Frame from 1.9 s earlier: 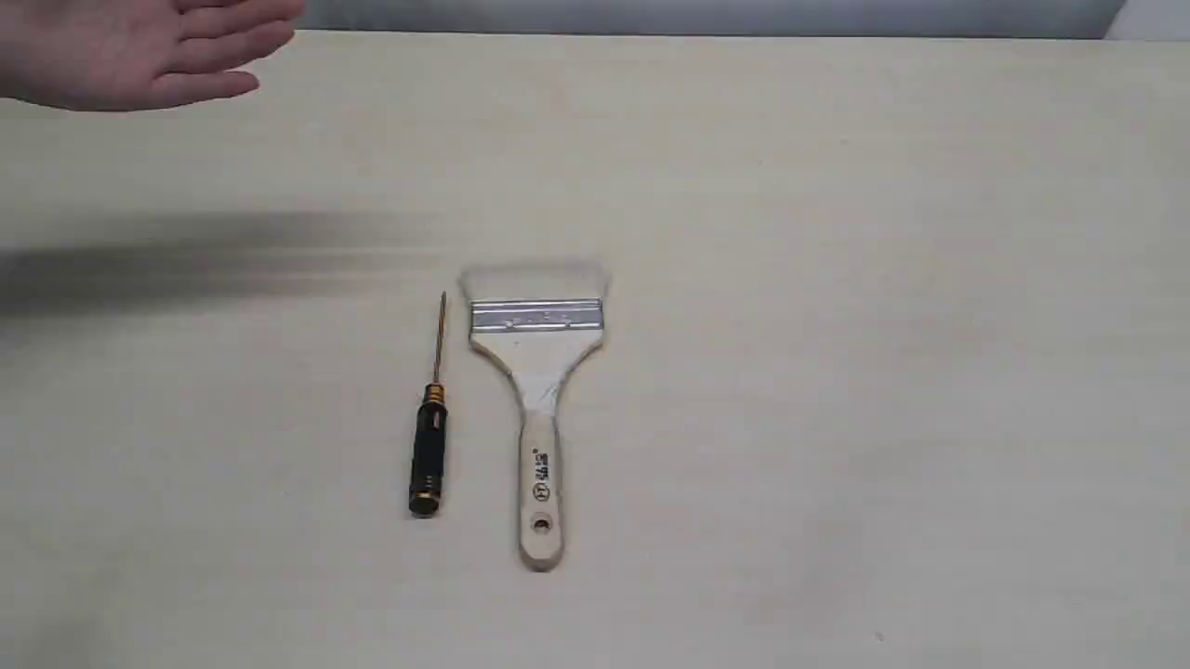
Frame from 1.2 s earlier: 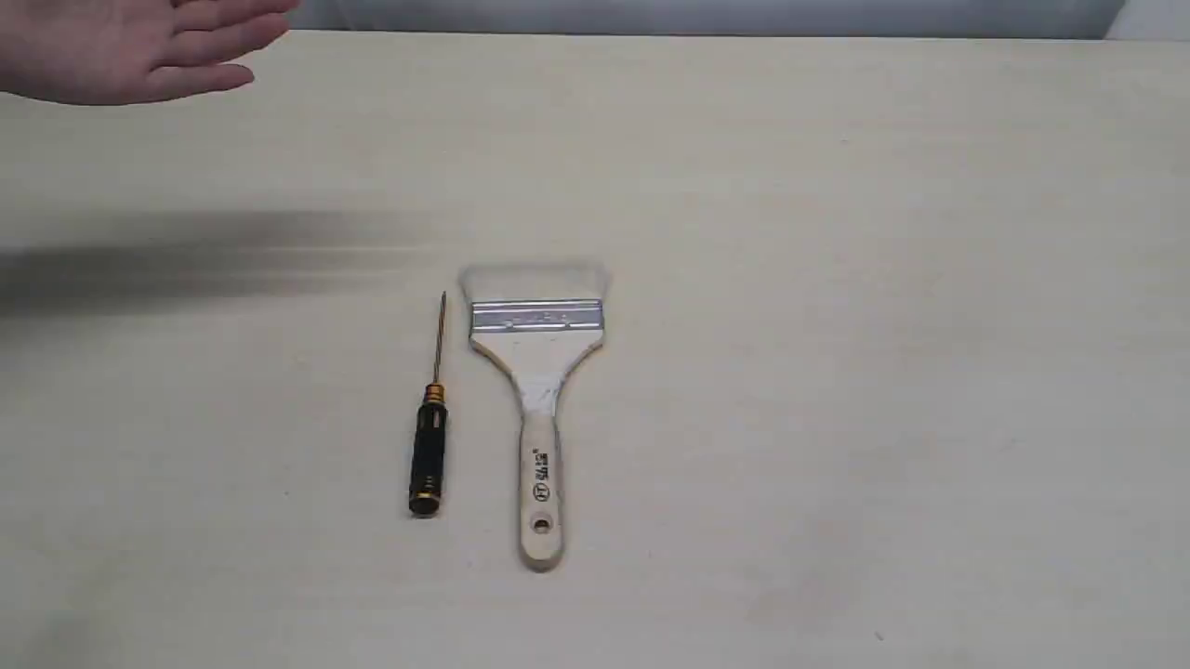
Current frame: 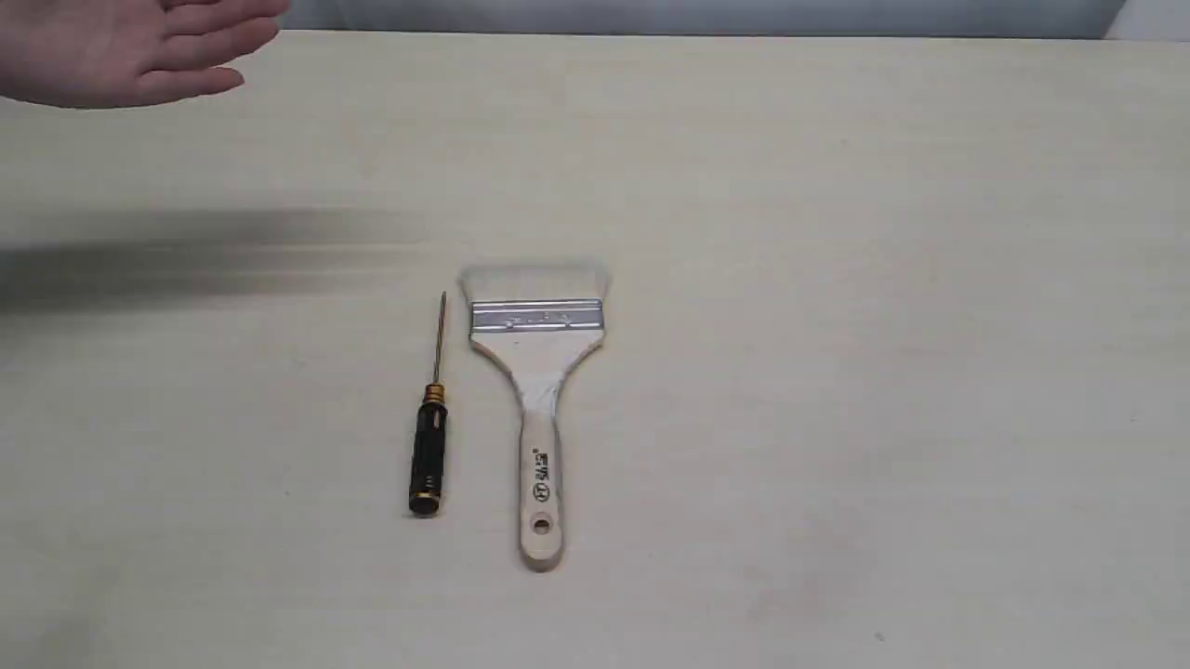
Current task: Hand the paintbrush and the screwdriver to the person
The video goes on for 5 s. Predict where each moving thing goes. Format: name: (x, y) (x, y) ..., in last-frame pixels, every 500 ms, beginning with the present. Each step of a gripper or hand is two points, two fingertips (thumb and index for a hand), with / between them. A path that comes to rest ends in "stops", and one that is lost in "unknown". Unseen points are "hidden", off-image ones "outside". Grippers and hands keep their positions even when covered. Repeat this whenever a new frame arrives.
black robot gripper: outside outside (935, 190)/(956, 166) (692, 217)/(705, 200) (611, 272)/(624, 258) (591, 353)/(606, 338) (551, 395)/(581, 371) (515, 428)/(570, 415) (517, 443)/(577, 423) (518, 458)/(584, 431) (530, 453)/(601, 428)
person's hand: (145, 0)/(268, 0) (145, 0)/(266, 0) (147, 0)/(268, 0) (159, 0)/(284, 3) (180, 0)/(308, 15) (190, 0)/(318, 22) (185, 0)/(310, 10) (181, 0)/(307, 8) (175, 0)/(309, 23) (169, 0)/(312, 38) (165, 0)/(312, 43)

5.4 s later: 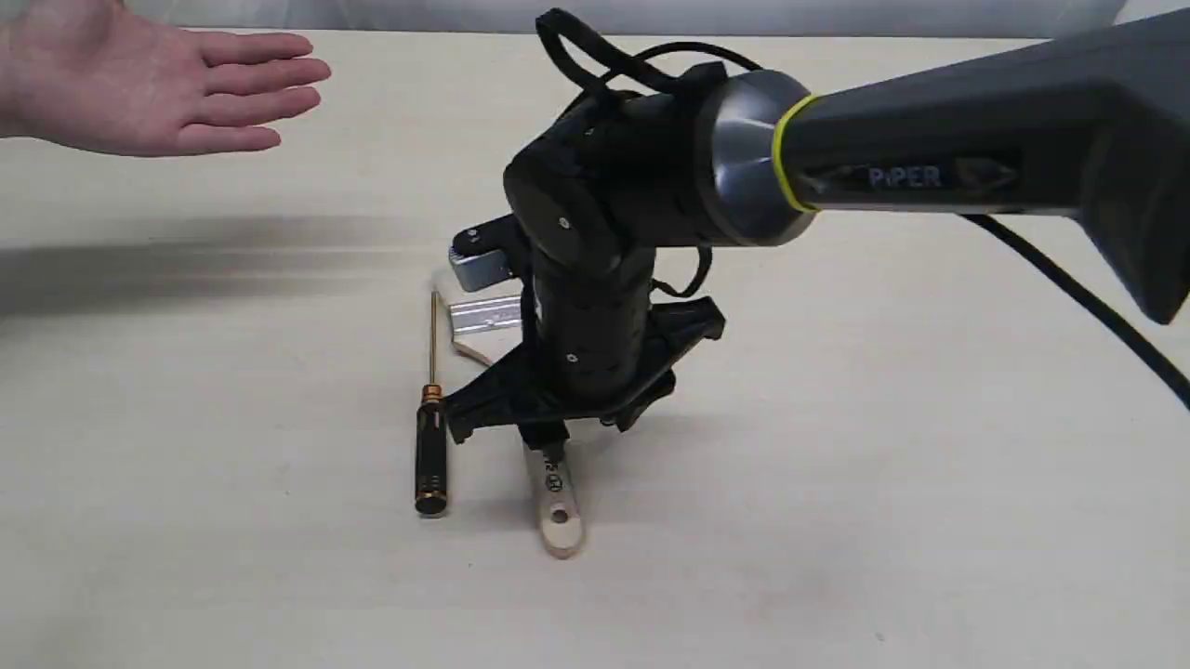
wide paintbrush with wooden handle: (530, 390) (530, 390) (530, 390) (532, 388) (530, 388) (514, 356) (499, 300) (443, 226) (371, 143) (275, 77) (219, 109)
black robot gripper: (541, 446)/(615, 424) (493, 440)/(567, 413) (498, 450)/(563, 426) (512, 454)/(570, 429) (525, 457)/(574, 432) (530, 410)/(573, 385) (512, 334)/(556, 313) (458, 249)/(502, 228) (391, 160)/(434, 138) (302, 96)/(343, 76) (269, 158)/(310, 135)
person's hand: (164, 0)/(312, 45) (164, 0)/(310, 43) (167, 0)/(314, 46) (171, 0)/(316, 55) (176, 0)/(318, 61) (175, 0)/(318, 60) (187, 0)/(321, 71) (195, 0)/(324, 77) (212, 21)/(334, 95) (262, 105)/(373, 153) (265, 54)/(370, 131)

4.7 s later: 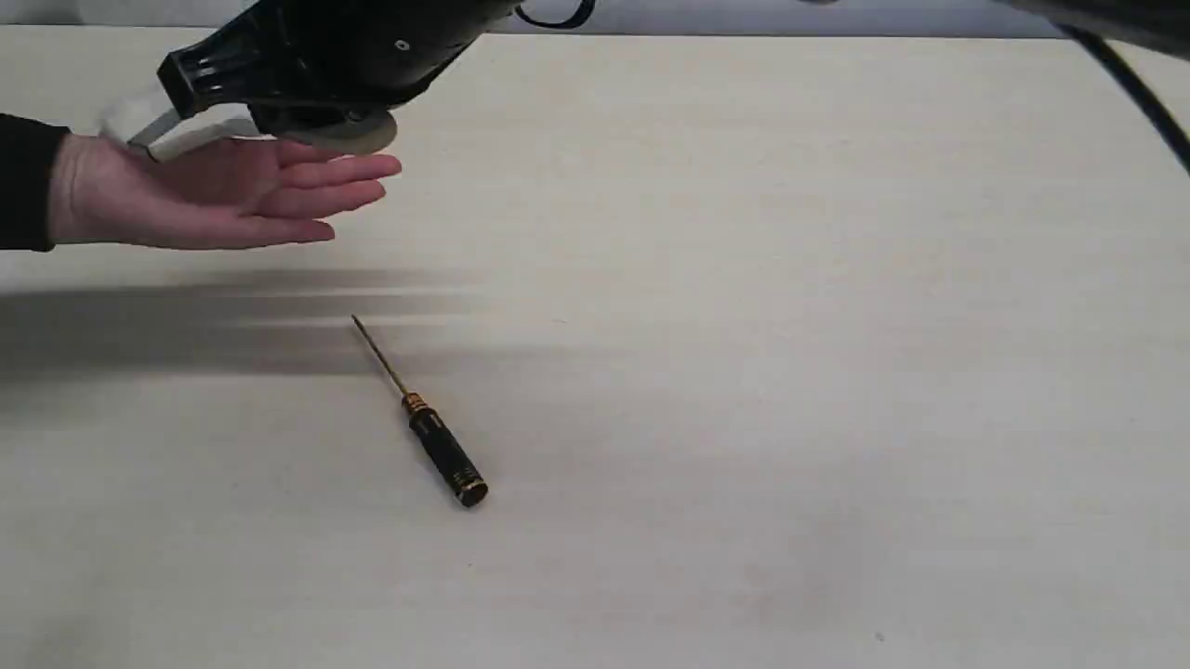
wide paintbrush with wooden handle: (236, 110) (208, 108) (201, 97) (41, 102) hidden hidden hidden hidden hidden hidden hidden
black robot gripper: (266, 132)/(307, 112) (271, 175)/(312, 151) (271, 158)/(342, 123) (541, 208)/(567, 225) (684, 292)/(711, 308) (728, 329)/(755, 345) (649, 356)/(675, 363) (530, 398)/(558, 389) (454, 446)/(491, 426) (416, 456)/(469, 421) (398, 463)/(451, 420)
person's hand: (270, 108)/(379, 143) (262, 19)/(364, 123) (244, 4)/(350, 100) (71, 0)/(149, 115) outside (86, 22)/(158, 164) (138, 16)/(226, 125) (226, 6)/(339, 61) (273, 0)/(400, 20) (262, 0)/(390, 25) (249, 0)/(387, 42)

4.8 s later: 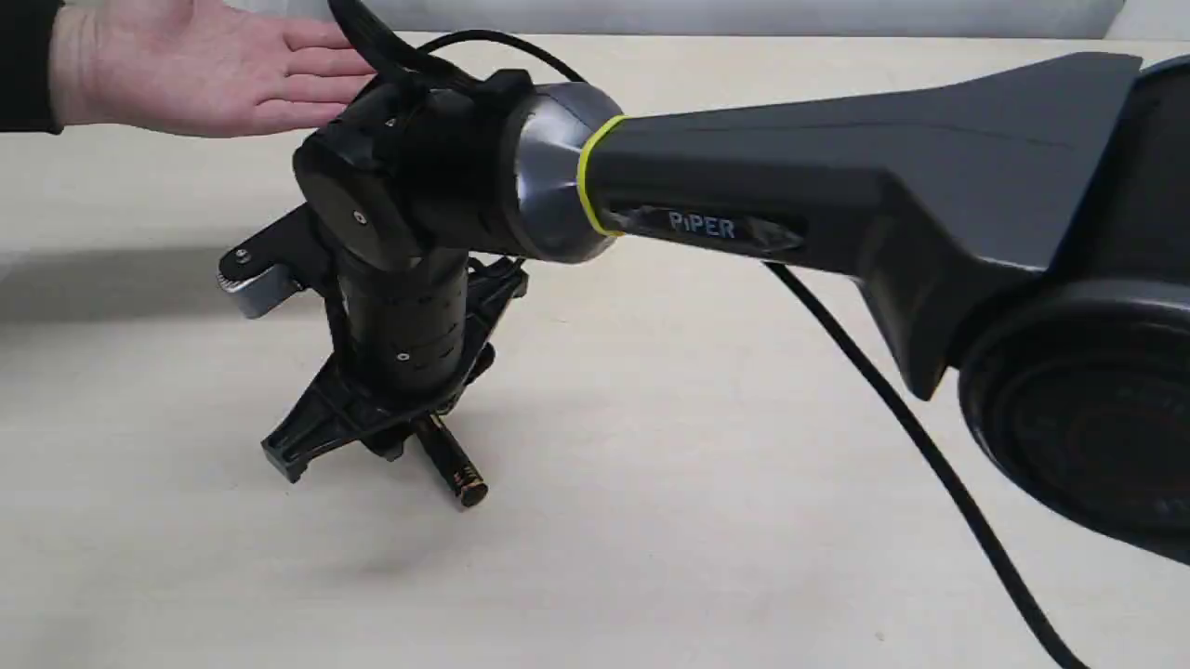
black and gold screwdriver: (426, 424) (426, 424) (418, 425) (404, 414) (351, 343) (243, 197) (225, 139) (242, 134) (174, 131) hidden hidden
black robot gripper: (389, 459)/(444, 414) (413, 470)/(461, 429) (424, 479)/(462, 448) (425, 475)/(457, 449) (377, 413)/(414, 382) (259, 268)/(302, 235) (240, 210)/(283, 181) (249, 225)/(335, 175) (315, 228)/(379, 186) (418, 167)/(460, 140) (624, 195)/(661, 167)
person's hand: (251, 0)/(383, 37) (247, 0)/(394, 48) (244, 0)/(392, 53) (245, 0)/(393, 51) (261, 2)/(403, 67) (300, 62)/(429, 145) (295, 87)/(437, 178) (260, 69)/(429, 164) (222, 54)/(318, 134) outside outside

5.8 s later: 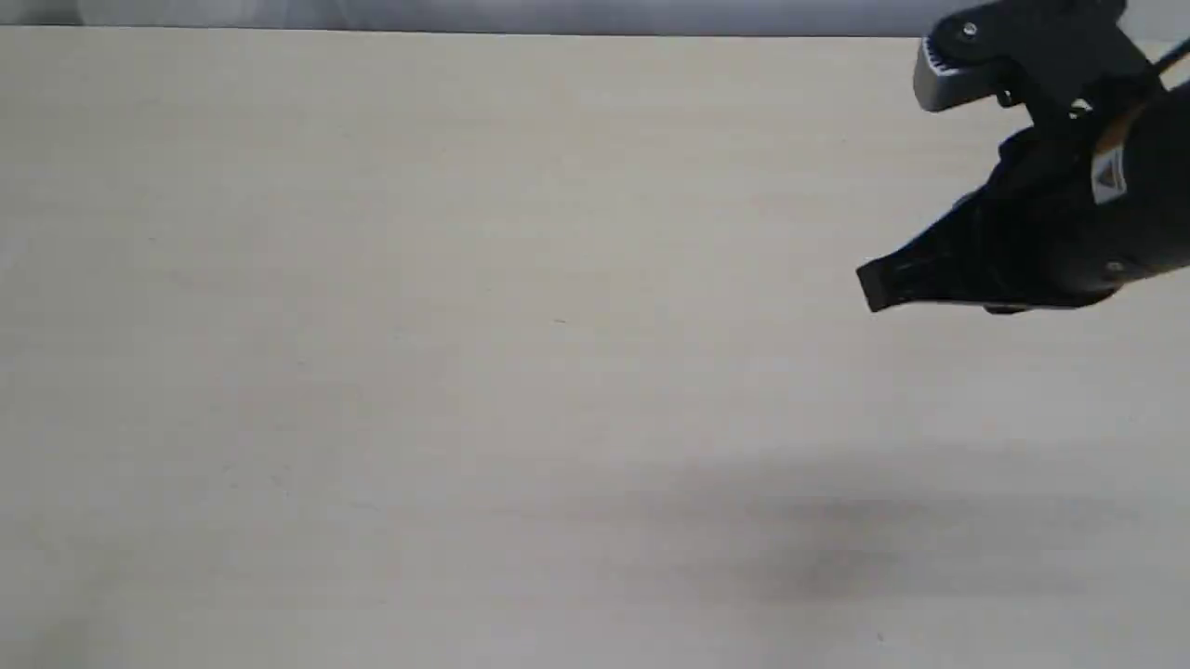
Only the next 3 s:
black robot gripper: (963, 251)/(993, 221) (976, 347)/(1005, 313) (991, 401)/(1024, 372) (987, 394)/(1021, 366) stops

